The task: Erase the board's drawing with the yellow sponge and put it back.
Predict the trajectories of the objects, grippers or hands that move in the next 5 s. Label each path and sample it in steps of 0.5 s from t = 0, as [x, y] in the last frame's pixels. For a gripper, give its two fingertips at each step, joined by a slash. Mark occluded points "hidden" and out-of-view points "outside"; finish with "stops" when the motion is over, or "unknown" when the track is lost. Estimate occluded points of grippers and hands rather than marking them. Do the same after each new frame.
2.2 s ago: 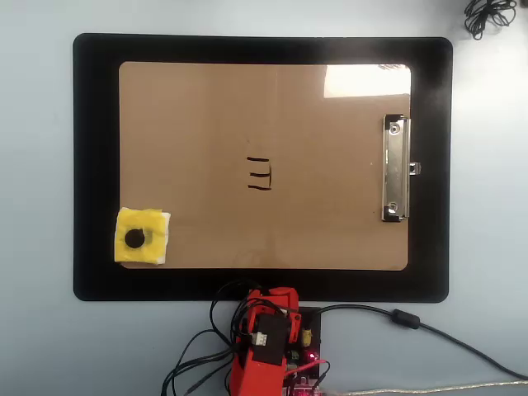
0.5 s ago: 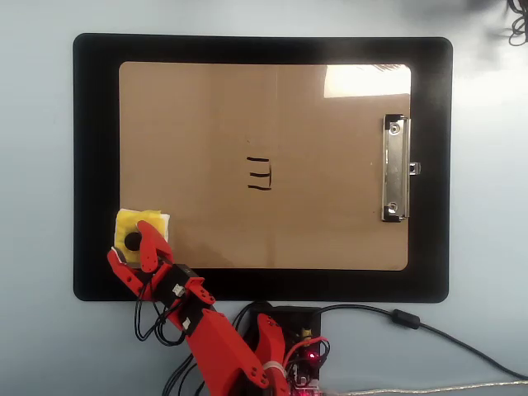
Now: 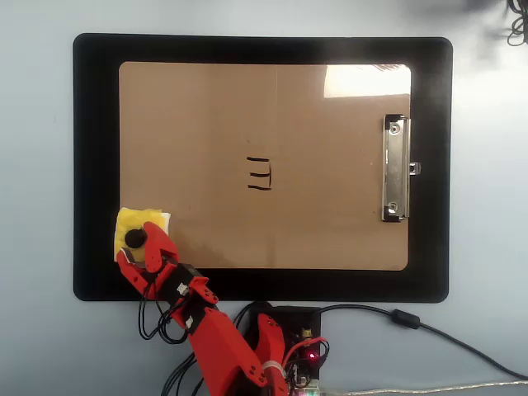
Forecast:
yellow sponge with black knob: [142, 236] [151, 231] [162, 225] [214, 212] [266, 200] [267, 189] [257, 184] [253, 212] [252, 185] [263, 199] [267, 191]
red robot gripper: [121, 250]/[147, 223] [134, 240]/[155, 219] [146, 231]/[166, 214] [198, 212]/[221, 203] [251, 193]/[276, 192] [255, 178]/[279, 178] [244, 173]/[267, 171] [240, 202]/[264, 199] [239, 175]/[262, 173] [251, 187]/[274, 186] [256, 179]/[279, 179]

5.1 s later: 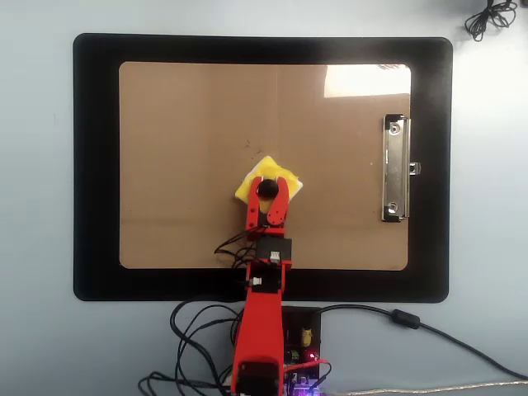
yellow sponge with black knob: [268, 190] [276, 185] [266, 178] [248, 183] [249, 148] [258, 155] [244, 198] [200, 214] [157, 231] [139, 234] [145, 219]
red robot gripper: [257, 177]/[280, 177] [266, 173]/[288, 175] [255, 166]/[277, 166] [236, 173]/[259, 170] [238, 138]/[260, 136] [247, 144]/[270, 144] [232, 187]/[255, 185] [185, 206]/[208, 198] [138, 224]/[160, 212] [120, 229]/[142, 213] [112, 228]/[147, 207]

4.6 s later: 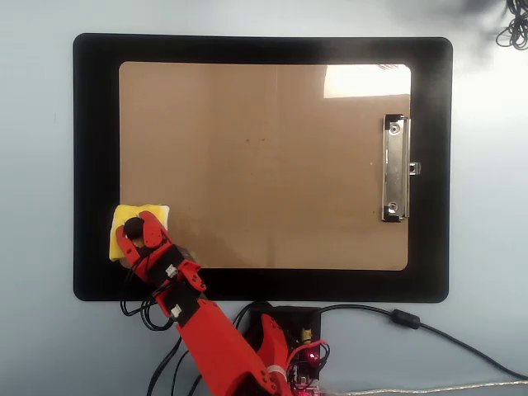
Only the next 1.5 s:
yellow sponge with black knob: [139, 233] [146, 216] stops
red robot gripper: [120, 228]/[142, 212] [110, 228]/[148, 206] [218, 246]/[255, 238] [242, 278]/[261, 276]

